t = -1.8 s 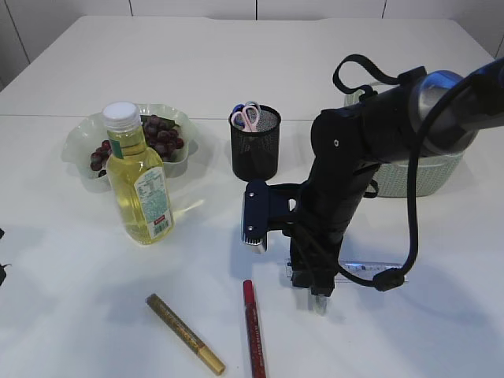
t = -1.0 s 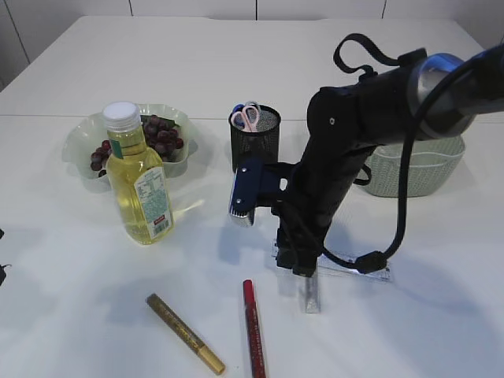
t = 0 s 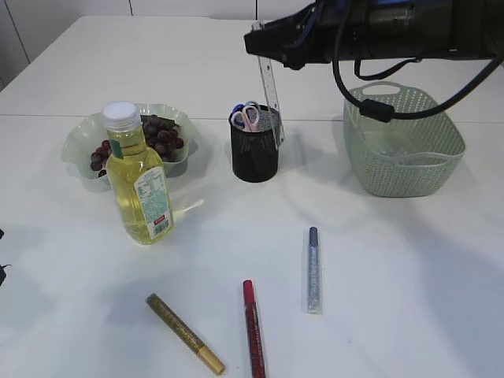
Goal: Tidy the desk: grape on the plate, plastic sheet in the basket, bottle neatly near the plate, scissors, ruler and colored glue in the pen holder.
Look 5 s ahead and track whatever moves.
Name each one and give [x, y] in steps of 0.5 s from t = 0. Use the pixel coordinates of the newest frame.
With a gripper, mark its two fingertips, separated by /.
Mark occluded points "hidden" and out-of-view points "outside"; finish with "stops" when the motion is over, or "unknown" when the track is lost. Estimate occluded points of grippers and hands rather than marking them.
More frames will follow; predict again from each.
clear plastic ruler: [269, 84] [260, 88] [251, 92] [252, 104] [253, 115] [254, 127] stops
robot's right gripper: [252, 37]/[265, 28] [241, 3]/outside [238, 53]/[250, 45] [252, 49]/[263, 41] [252, 57]/[264, 49] [251, 57]/[266, 48] [285, 68]/[304, 67] [324, 128]/[352, 126] [316, 238]/[348, 239] [304, 233]/[334, 238] [298, 249]/[327, 253]

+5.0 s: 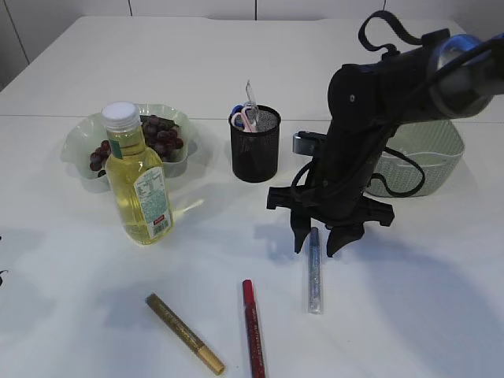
silver glitter glue pen: [314, 270] [315, 270] [317, 269] [307, 262] [298, 254] [287, 203] [272, 96] [268, 64] [269, 66] [269, 68] [266, 97]
robot's right gripper: [298, 246]/[327, 250] [301, 262]/[329, 265] [310, 260]/[325, 261] [313, 258]/[319, 258] [303, 251]/[309, 252] [290, 210]/[296, 211] [272, 70]/[275, 73] [278, 26]/[281, 26] [275, 64]/[278, 63] [271, 60]/[273, 59] [268, 73]/[272, 72]

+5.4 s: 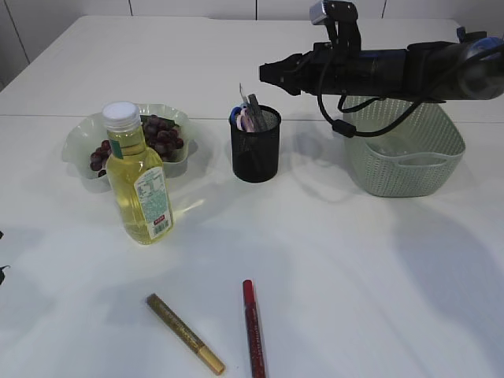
robot's left gripper: outside outside outside outside outside/[0, 280] outside/[4, 273] stops
robot's right gripper: [263, 73]/[273, 70] [277, 68]/[290, 71] [281, 124]/[303, 124] [252, 252]/[279, 246] [233, 294]/[260, 291] [228, 313]/[254, 311] [232, 322]/[257, 319] [238, 321]/[262, 318] [236, 315]/[257, 312] [242, 318]/[257, 315] [242, 314]/[251, 313]

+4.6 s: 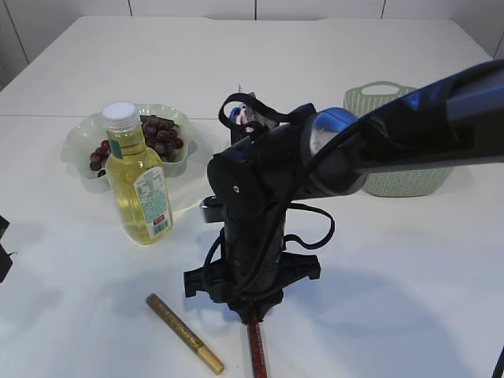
red glitter glue pen: [254, 332] [246, 325] [272, 206] [269, 126] [266, 67] [263, 78] [266, 135] stops
robot's left gripper: outside/[4, 273] outside/[4, 273] outside/[4, 274] outside/[6, 275] outside/[6, 275] outside/[8, 273] outside/[10, 268] outside/[14, 268] outside/[23, 250] [14, 232]/[39, 236] [63, 204]/[76, 230]
robot's right gripper: [244, 317]/[255, 315] [238, 305]/[246, 304] [268, 181]/[275, 183] [278, 41]/[282, 44] [261, 45]/[264, 46] [260, 59]/[263, 58] [253, 72]/[265, 69] [264, 61]/[278, 63] [338, 44]/[360, 48] [418, 148]/[447, 147] [460, 211]/[490, 206]

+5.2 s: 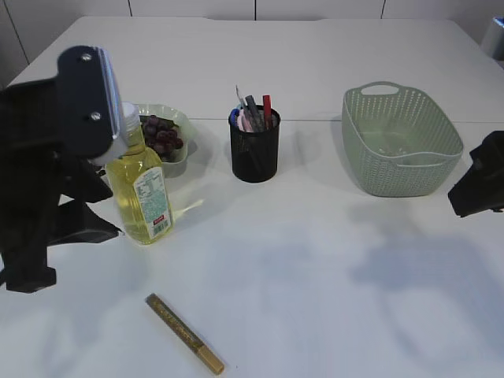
robot's left gripper: [106, 204]/[109, 236] [164, 236]/[158, 268] [208, 243]/[212, 268] [183, 292]/[169, 318] [185, 296]/[159, 330] [189, 312]/[160, 344] [192, 321]/[165, 350] [191, 324]/[166, 350] [191, 328]/[165, 354] [191, 328]/[166, 354] [184, 336]/[175, 345]
robot's right gripper: [458, 207]/[488, 202] [456, 207]/[486, 203] [455, 204]/[485, 199] [451, 203]/[481, 199] [447, 202]/[477, 199] stops

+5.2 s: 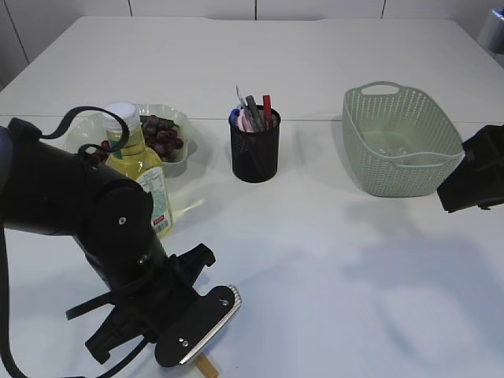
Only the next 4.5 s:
gold glitter glue pen: [182, 336] [189, 343] [217, 335] [249, 266] [261, 163] [272, 73] [281, 53] [286, 64] [277, 67] [270, 77]
robot's left gripper: [182, 338]/[176, 344] [186, 344]/[182, 349] [211, 340]/[208, 346] [256, 285]/[255, 291] [259, 167]/[262, 171] [270, 80]/[274, 84] [285, 55]/[289, 58] [290, 68]/[294, 70] [280, 66]/[284, 67] [278, 80]/[282, 82]

